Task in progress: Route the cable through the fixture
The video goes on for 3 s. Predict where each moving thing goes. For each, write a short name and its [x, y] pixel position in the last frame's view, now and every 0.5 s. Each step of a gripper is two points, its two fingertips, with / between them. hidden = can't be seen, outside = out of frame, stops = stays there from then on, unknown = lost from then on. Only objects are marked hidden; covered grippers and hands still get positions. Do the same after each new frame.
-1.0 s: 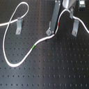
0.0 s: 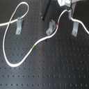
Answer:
white cable: [33, 47] [34, 46] [35, 43] [36, 42] [37, 42] [38, 41] [39, 41]
robot gripper: [70, 19]/[72, 19] [70, 21]/[72, 21] [71, 23]/[73, 23] [72, 23]/[73, 23] [72, 23]/[74, 23] [73, 23]/[75, 23] [74, 23]/[75, 23]

